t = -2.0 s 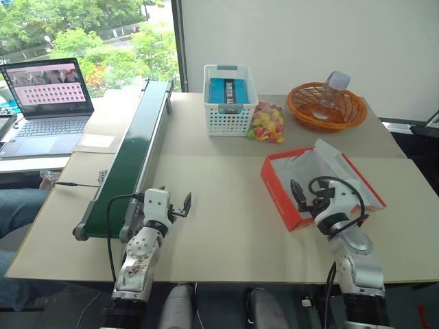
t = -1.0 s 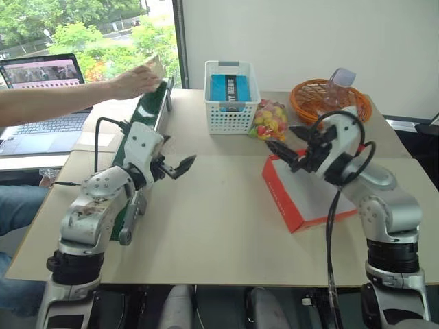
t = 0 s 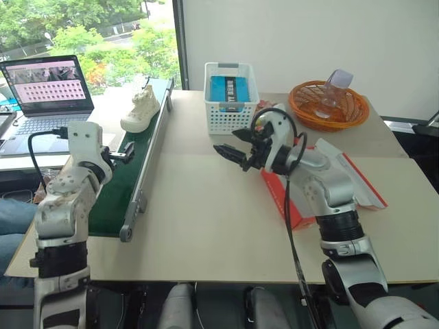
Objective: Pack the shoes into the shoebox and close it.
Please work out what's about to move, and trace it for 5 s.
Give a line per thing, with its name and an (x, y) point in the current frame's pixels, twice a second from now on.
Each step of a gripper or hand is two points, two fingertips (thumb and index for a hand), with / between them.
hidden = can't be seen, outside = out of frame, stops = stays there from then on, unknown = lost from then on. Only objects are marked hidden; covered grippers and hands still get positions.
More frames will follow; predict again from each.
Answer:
cream perforated shoe: (141, 110) (134, 130) (130, 149) (130, 150) (167, 110) (212, 105) (244, 113) (259, 115) (269, 108) (269, 106) (286, 110)
left gripper: (105, 143)/(134, 142) (111, 142)/(135, 144) (126, 146)/(143, 154) (134, 149)/(140, 152) (171, 117)/(176, 119) (213, 108)/(220, 111) (242, 117)/(249, 121) (257, 119)/(265, 123) (269, 113)/(278, 118) (268, 113)/(277, 118) (248, 107)/(264, 122)
right gripper: (213, 146)/(232, 132) (212, 150)/(231, 135) (217, 152)/(236, 138) (217, 151)/(235, 136) (219, 127)/(239, 117) (252, 102)/(267, 102) (281, 95)/(289, 101) (309, 85)/(313, 98) (281, 87)/(286, 110) (272, 100)/(277, 107) (292, 106)/(296, 107)

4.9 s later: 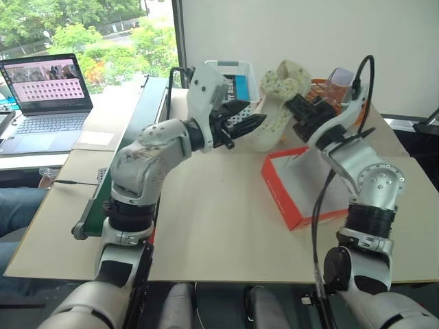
cream perforated shoe: (280, 106) (310, 129) (328, 169) (322, 173) (316, 177) (316, 181) hidden hidden hidden hidden (316, 182)
cream perforated shoe: hidden hidden hidden hidden (123, 69) (146, 82) (151, 100) (144, 118) (137, 136) (140, 138) (233, 104)
red shoebox with hinged lid: (318, 186) (318, 186) (318, 186) (320, 186) (323, 186) (326, 187) stops
left gripper: (250, 103)/(267, 115) (239, 123)/(254, 147) (238, 117)/(255, 141) (233, 118)/(251, 141) (228, 119)/(247, 141) (182, 121)/(207, 136) (129, 143)/(155, 143) (120, 154)/(145, 151) (124, 152)/(149, 152) (136, 147)/(147, 149) (224, 121)/(234, 122)
right gripper: (286, 102)/(290, 106) (316, 119)/(320, 114) (324, 158)/(329, 155) (313, 148)/(325, 141) (302, 138)/(322, 128) (253, 140)/(271, 128) (217, 151)/(234, 135) (209, 156)/(226, 140) (211, 157)/(228, 142) (214, 155)/(231, 140) (257, 80)/(260, 104)
human hand: outside outside outside outside (111, 62)/(118, 69) (84, 70)/(92, 77) outside outside outside outside outside

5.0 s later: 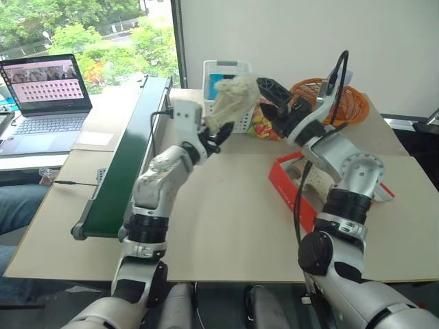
cream perforated shoe: (316, 182) (316, 182) (316, 182) (316, 182) (316, 182) (316, 182) (318, 182) (316, 188) (314, 195) (313, 198) (308, 195)
cream perforated shoe: (233, 104) (247, 110) (245, 105) (265, 96) (261, 100) (261, 107) (324, 118) (324, 156) (323, 195) (321, 207) (314, 206)
red shoebox with hinged lid: (327, 187) (327, 187) (327, 187) (327, 187) (327, 187) (327, 187) (328, 187) (328, 192) (327, 196) (324, 201) (317, 199)
left gripper: (224, 121)/(234, 122) (240, 121)/(252, 124) (231, 117)/(243, 119) (249, 110)/(262, 113) (246, 112)/(259, 117) (235, 114)/(260, 130) (219, 139)/(240, 160) (219, 141)/(239, 163) (219, 143)/(239, 165) stops
right gripper: (257, 80)/(260, 104) (266, 86)/(268, 110) (276, 84)/(279, 108) (274, 97)/(276, 119) (276, 93)/(279, 115) (273, 104)/(279, 106) (329, 101)/(335, 98) (316, 143)/(321, 139) (302, 186)/(307, 181) (299, 200)/(307, 198) (289, 197)/(298, 194)

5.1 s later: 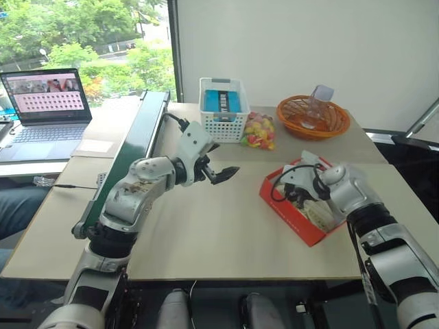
cream perforated shoe: (307, 194) (306, 192) (303, 185) (316, 188) (316, 188) (307, 184) (307, 184) (307, 183) (307, 181) hidden hidden
cream perforated shoe: (313, 206) (312, 204) (299, 194) (306, 197) (306, 197) (298, 193) (298, 193) (297, 191) (296, 189) hidden hidden
red shoebox with hinged lid: (316, 198) (314, 195) (316, 188) (324, 191) (324, 191) (316, 188) (316, 188) (321, 180) (328, 171) (298, 186) (298, 186)
left gripper: (219, 145)/(240, 168) (222, 143)/(241, 167) (224, 143)/(244, 167) (245, 143)/(259, 170) (264, 134)/(275, 164) (257, 128)/(268, 162) (254, 135)/(263, 168) (252, 138)/(262, 171) (253, 139)/(263, 172) (255, 138)/(265, 172) (248, 138)/(259, 170)
right gripper: (287, 196)/(296, 193) (282, 193)/(289, 182) (279, 170)/(296, 155) (320, 166)/(340, 157) (383, 234)/(398, 236) (385, 255)/(394, 252) (364, 225)/(370, 225) (361, 204)/(367, 204) (362, 185)/(368, 184) (337, 167)/(341, 164) (290, 159)/(294, 150)

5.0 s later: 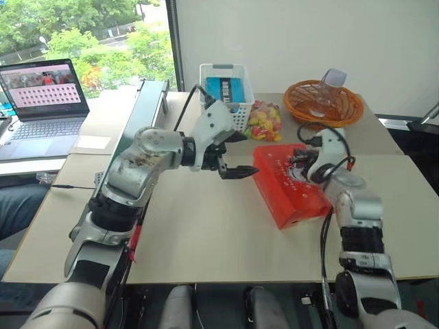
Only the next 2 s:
left gripper: (248, 138)/(259, 170) (237, 142)/(250, 173) (224, 152)/(241, 177) (212, 162)/(233, 182) (200, 173)/(224, 187)
right gripper: (290, 159)/(294, 150) (273, 164)/(279, 161) (307, 185)/(323, 186) (341, 206)/(367, 212) (354, 221)/(385, 230)

